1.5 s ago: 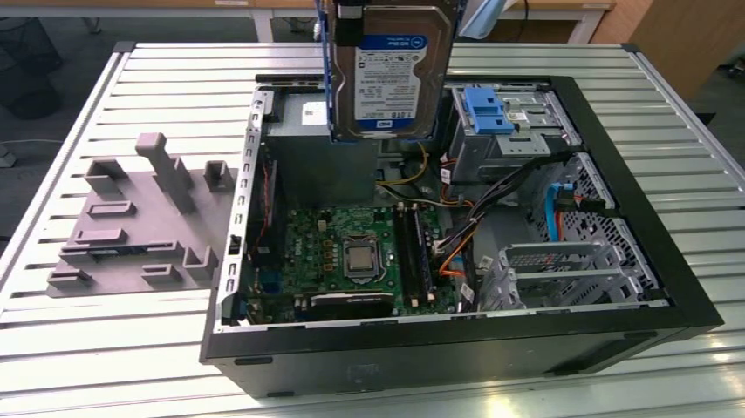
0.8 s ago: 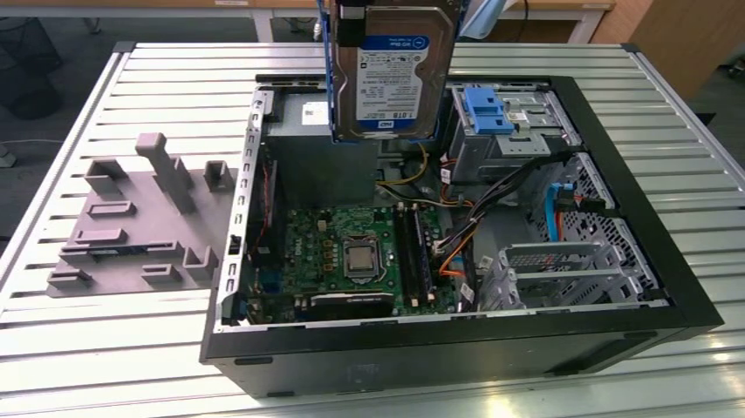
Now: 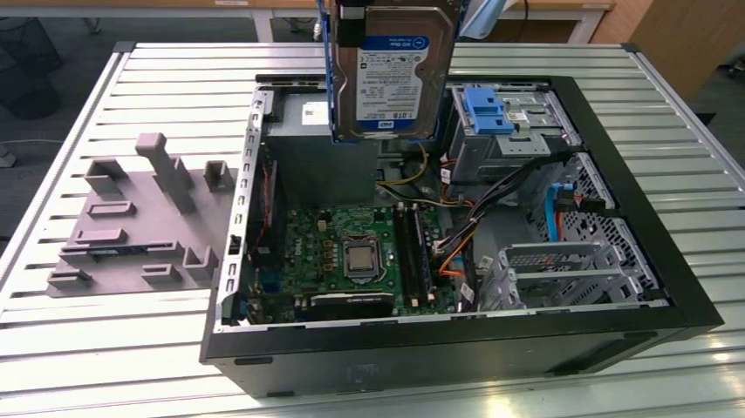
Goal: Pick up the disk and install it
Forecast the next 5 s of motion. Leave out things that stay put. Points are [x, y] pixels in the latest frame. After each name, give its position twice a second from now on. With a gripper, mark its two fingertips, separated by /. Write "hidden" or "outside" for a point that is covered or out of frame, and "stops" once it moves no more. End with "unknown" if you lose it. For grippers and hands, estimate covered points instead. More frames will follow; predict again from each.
hard disk in blue caddy: [389, 70] [392, 82] [396, 95] [400, 108] [404, 116] [414, 120] [430, 123] [436, 127] [439, 133] [443, 138] [450, 143]
gripper: [350, 29]/[352, 45] [351, 37]/[353, 54] [353, 51]/[355, 69] [354, 65]/[356, 85] [355, 77]/[358, 99] [367, 79]/[370, 101] [388, 81]/[392, 103] [392, 90]/[397, 113] [394, 99]/[398, 123] [394, 99]/[399, 123] [402, 99]/[407, 123]

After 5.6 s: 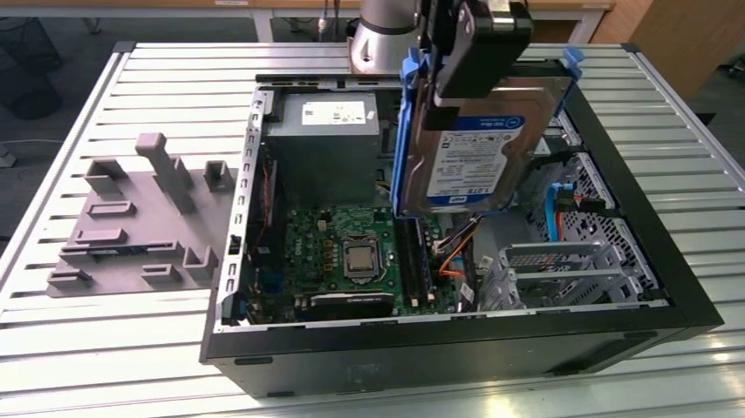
hard disk in blue caddy: [478, 145] [484, 158] [491, 168] [503, 171] [515, 175] [527, 179] [538, 183] [545, 184] [552, 185] [560, 186] [572, 187]
gripper: [430, 101]/[437, 125] [435, 113]/[442, 138] [439, 125]/[447, 152] [452, 131]/[461, 158] [474, 134]/[484, 161] [487, 139]/[498, 167] [489, 143]/[500, 171] [490, 143]/[500, 171] [498, 146]/[508, 173] [517, 147]/[528, 174] [532, 148]/[544, 175]

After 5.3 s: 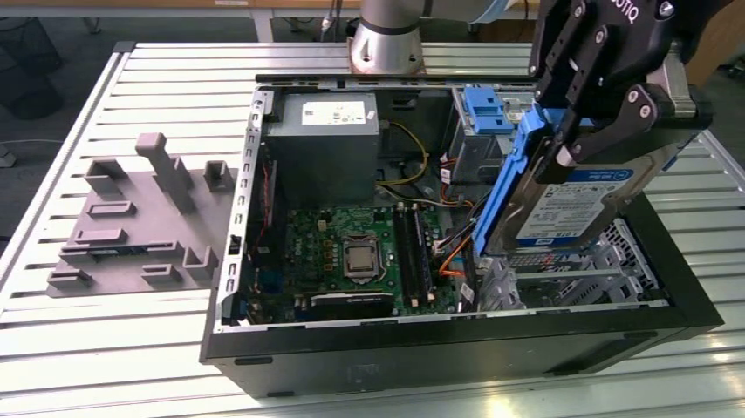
hard disk in blue caddy: [579, 187] [589, 188] [599, 189] [601, 190] [606, 192] [612, 196] [616, 198] [618, 200] [617, 202] [614, 205] [611, 208]
gripper: [536, 148]/[548, 176] [542, 149]/[554, 176] [556, 150]/[569, 177] [559, 152]/[572, 178] [559, 154]/[573, 181] [571, 159]/[585, 186] [575, 161]/[590, 188] [577, 163]/[592, 190] [576, 167]/[590, 193] [575, 170]/[588, 197] [573, 174]/[587, 201]

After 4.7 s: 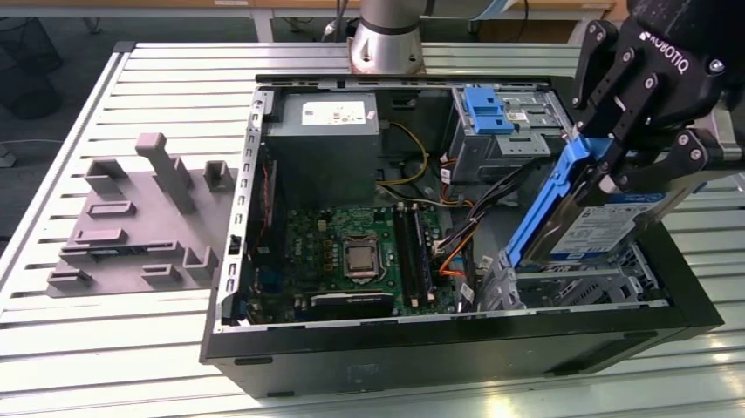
hard disk in blue caddy: [612, 207] [610, 210] [609, 211] [606, 214] [602, 218] [602, 218] [569, 255] [549, 276] stops
gripper: [574, 172]/[588, 199] [573, 175]/[586, 202] [572, 177]/[586, 203] [570, 180]/[583, 206] [568, 183]/[581, 210] [568, 184]/[581, 210] [567, 184]/[580, 212] [561, 188]/[576, 221] [558, 199]/[569, 224] [558, 216]/[559, 219] [554, 223]/[554, 224]

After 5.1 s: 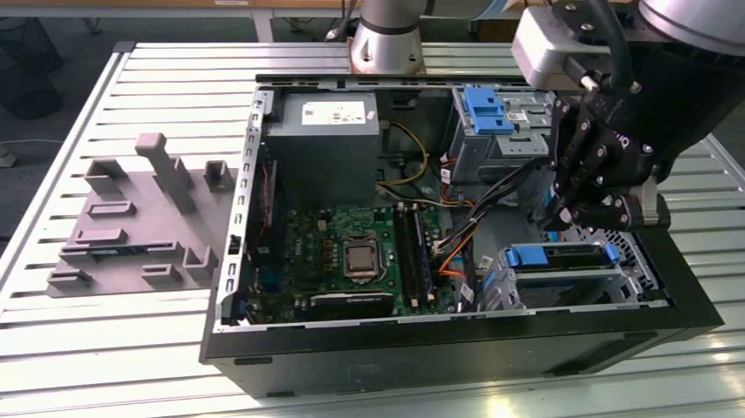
gripper: [553, 225]/[553, 225] [549, 230]/[549, 231] [548, 232]/[548, 233] [547, 235]/[547, 236] [547, 236]/[547, 236] [547, 236]/[547, 236] [547, 236]/[547, 236] [559, 235]/[560, 236] [578, 233]/[578, 234] [583, 225]/[583, 226] [587, 219]/[588, 219]

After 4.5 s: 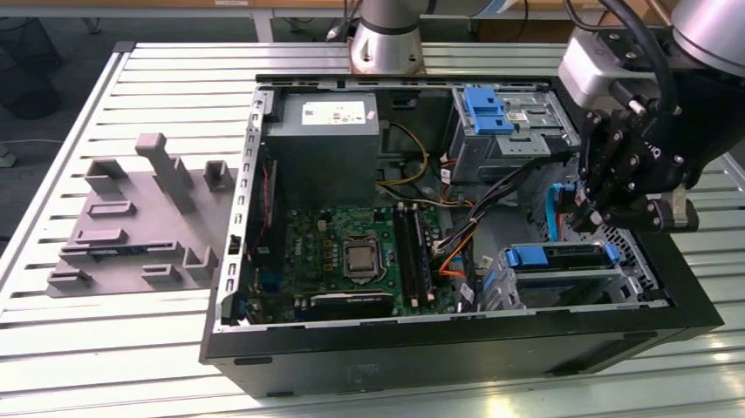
gripper: [583, 225]/[583, 226] [587, 219]/[588, 219] [587, 212]/[587, 212] [586, 209]/[587, 210] [587, 208]/[587, 210] [585, 204]/[589, 211] stops

